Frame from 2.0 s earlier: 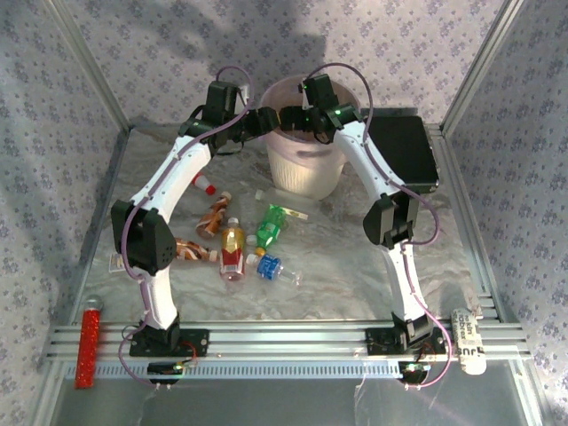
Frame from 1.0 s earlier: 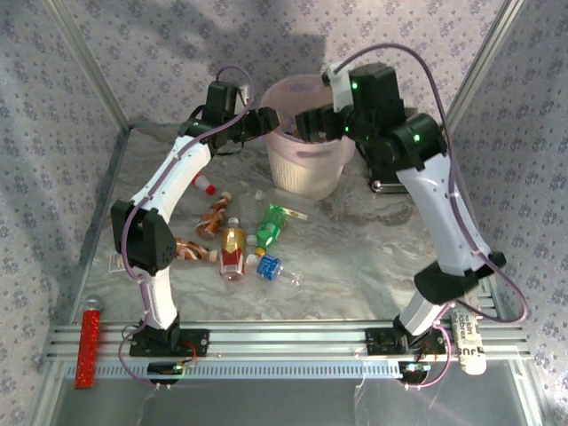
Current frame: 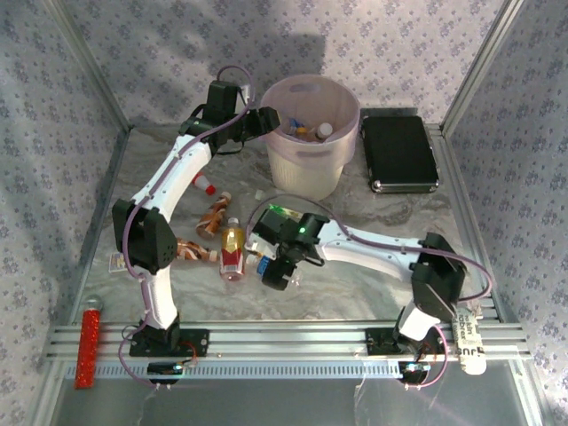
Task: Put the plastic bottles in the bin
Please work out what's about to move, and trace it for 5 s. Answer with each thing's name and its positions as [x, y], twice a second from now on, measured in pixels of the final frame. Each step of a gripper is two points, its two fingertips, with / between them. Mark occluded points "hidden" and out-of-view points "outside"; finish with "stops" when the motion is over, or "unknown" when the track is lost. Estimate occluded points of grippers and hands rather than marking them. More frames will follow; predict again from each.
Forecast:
clear water bottle with blue label: [274, 270] [274, 270] [274, 271] [280, 260] [301, 214] [327, 148] [333, 106] [326, 102] [319, 101] [312, 108] [306, 120]
robot's right gripper: [273, 278]/[285, 248] [273, 289]/[284, 260] [275, 282]/[283, 262] [280, 272]/[288, 254] [296, 227]/[308, 211] [325, 158]/[342, 146] [317, 106]/[335, 100] [317, 102]/[335, 98] [311, 108]/[327, 105] [305, 118]/[321, 114] [298, 130]/[321, 125]

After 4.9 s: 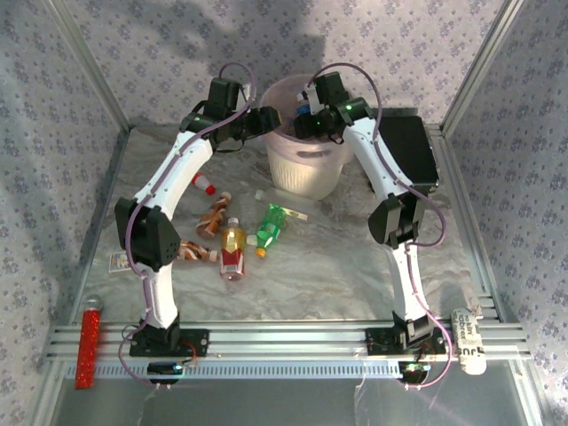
clear square bottle with pale yellow label: [288, 203] [288, 203] [288, 203] [288, 203] [288, 203] [285, 205] [283, 208] [286, 212] [293, 218] [306, 232] [320, 248]
robot's right gripper: [301, 129]/[319, 125] [295, 131]/[324, 122] [304, 109]/[337, 94] [309, 192]/[335, 167] [307, 225]/[330, 205] [300, 223]/[321, 204] [291, 231]/[310, 212] [289, 230]/[310, 212] [291, 229]/[305, 218] [315, 257]/[331, 248] [325, 273]/[355, 263]

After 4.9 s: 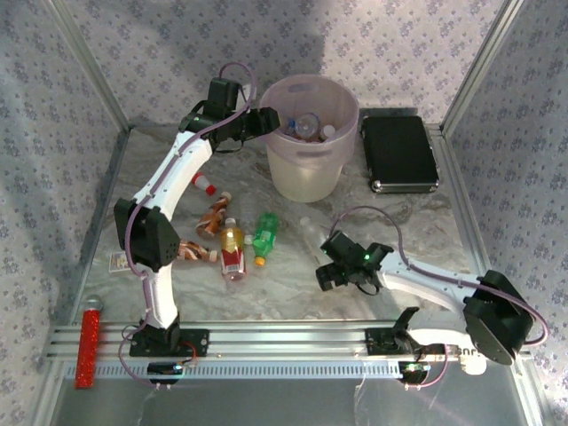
clear square bottle with pale yellow label: [319, 248] [321, 249] [324, 229] [326, 209] [334, 150] [330, 97] [315, 105] [318, 118] [322, 123] stops
robot's right gripper: [325, 277]/[355, 267] [315, 257]/[343, 249] [316, 256]/[332, 250] [320, 229]/[336, 223] [332, 160]/[349, 154] [324, 99]/[340, 97] [312, 115]/[327, 112] [303, 127]/[332, 119] [305, 112]/[337, 104] [321, 133]/[355, 124] [306, 211]/[333, 204]

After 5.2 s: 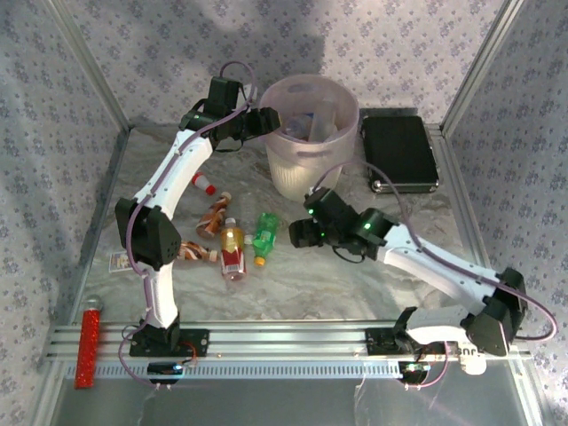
green bottle with yellow cap: [265, 237] [266, 235] [267, 234] [271, 231] [288, 225] [320, 198] [343, 145] [331, 114] [314, 111] [308, 117] [295, 130]
robot's right gripper: [296, 232]/[321, 227] [262, 242]/[289, 240] [250, 241]/[276, 238] [261, 238]/[280, 236] [271, 229]/[290, 225] [309, 210]/[329, 205] [340, 154]/[361, 152] [320, 114]/[340, 112] [304, 122]/[324, 121] [298, 121]/[329, 118] [307, 103]/[336, 102]

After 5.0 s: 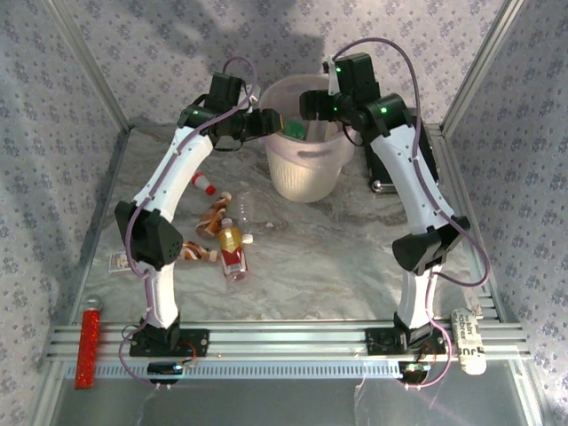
green bottle with yellow cap: [295, 130] [283, 126] [280, 125] [280, 125] [280, 125] [280, 125] [280, 125] [280, 125] [280, 125] [280, 125] hidden
white bottle with red cap: [190, 171] [190, 171] [190, 171] [190, 171] [190, 171] [189, 172] [187, 173] [186, 157] [216, 104] [265, 75] [290, 82]
robot's left gripper: [262, 131]/[278, 126] [254, 118]/[272, 113] [196, 123]/[217, 112] [181, 163]/[200, 148] [186, 184]/[203, 169] [189, 189]/[203, 176] [191, 189]/[201, 179] [185, 176]/[196, 167] [216, 123]/[230, 119] [259, 94]/[274, 94] [288, 103]/[303, 105]
robot's right gripper: [307, 103]/[336, 102] [300, 109]/[328, 106] [328, 136]/[359, 130] [346, 183]/[376, 180] [357, 198]/[386, 199] [361, 203]/[390, 204] [365, 204]/[394, 206] [365, 203]/[394, 205] [370, 201]/[399, 204] [370, 201]/[399, 205] [374, 206]/[403, 210]

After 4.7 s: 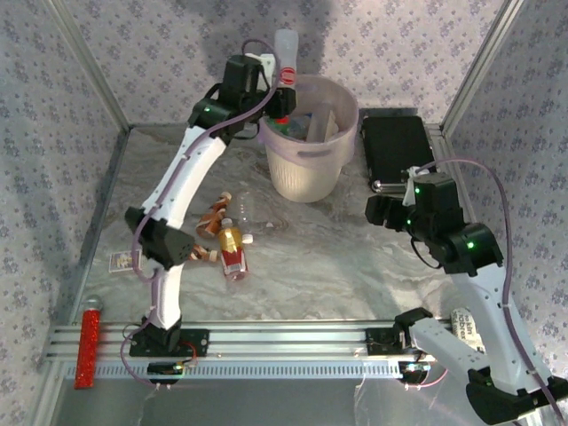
white bottle with red cap: [285, 74] [293, 88] [301, 102] [309, 116] stops
yellow bottle with red label: [233, 250] [233, 250] [233, 250] [233, 250] [233, 250] [233, 250] [233, 250] [233, 250] [247, 226] [277, 166] [324, 112]
robot's left gripper: [277, 97]/[291, 98] [288, 115]/[304, 118] [284, 121]/[310, 129] [266, 105]/[294, 113] [229, 133]/[256, 139] [185, 178]/[212, 175] [175, 199]/[200, 191] [176, 196]/[201, 189] [177, 197]/[202, 190] [182, 207]/[207, 199] [187, 210]/[213, 203]
robot's right gripper: [372, 204]/[401, 208] [374, 206]/[403, 210] [373, 206]/[402, 209] [362, 184]/[390, 187] [305, 202]/[333, 195] [237, 257]/[268, 240] [223, 269]/[250, 255] [226, 268]/[248, 257] [227, 258]/[246, 248] [263, 197]/[285, 189] [329, 118]/[352, 118]

